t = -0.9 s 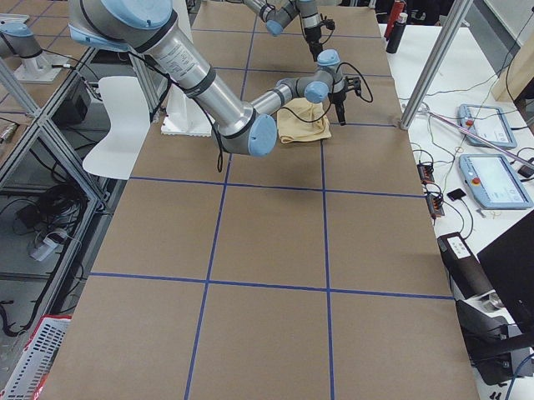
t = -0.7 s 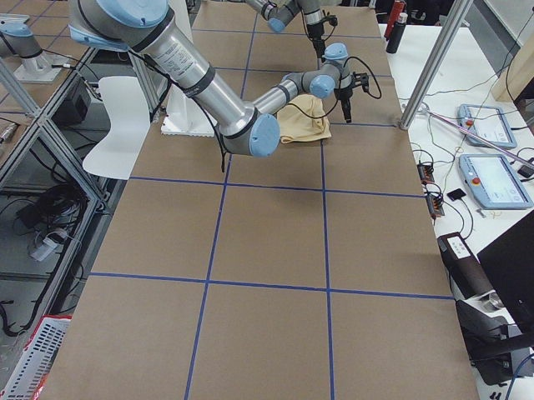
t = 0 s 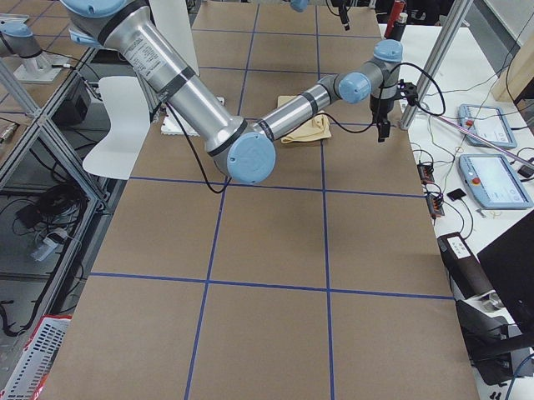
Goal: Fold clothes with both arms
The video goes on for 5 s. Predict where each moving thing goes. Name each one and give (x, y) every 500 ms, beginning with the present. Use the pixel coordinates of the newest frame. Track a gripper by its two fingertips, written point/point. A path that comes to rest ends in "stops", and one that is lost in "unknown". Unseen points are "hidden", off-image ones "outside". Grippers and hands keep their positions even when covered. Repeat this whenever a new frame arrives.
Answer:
robot's left gripper: (346, 24)/(346, 32) (354, 3)/(351, 13) outside/(339, 10) outside/(326, 3) outside outside/(306, 4) outside/(305, 5) (306, 0)/(305, 6) outside/(306, 5) outside/(307, 1) outside
robot's right gripper: (374, 123)/(379, 139) (379, 163)/(388, 184) (350, 214)/(356, 237) (324, 244)/(327, 268) (313, 237)/(315, 262) (310, 233)/(311, 258) (307, 234)/(307, 259) (306, 237)/(306, 262) stops

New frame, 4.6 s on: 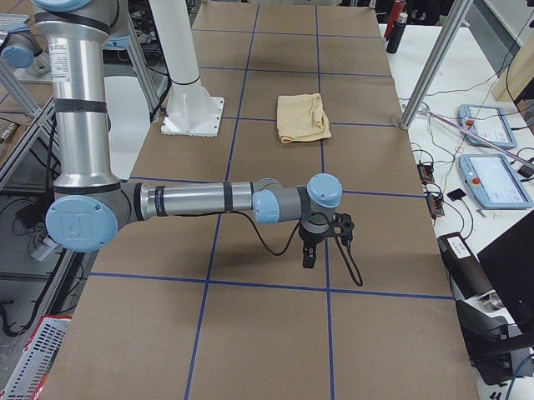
robot's right gripper: (306, 239)/(306, 264) (306, 238)/(306, 264) (307, 239)/(307, 265) (311, 246)/(309, 274) (302, 256)/(300, 285) (298, 255)/(296, 284) (297, 256)/(295, 285) (297, 257)/(294, 286) (298, 257)/(296, 286) stops

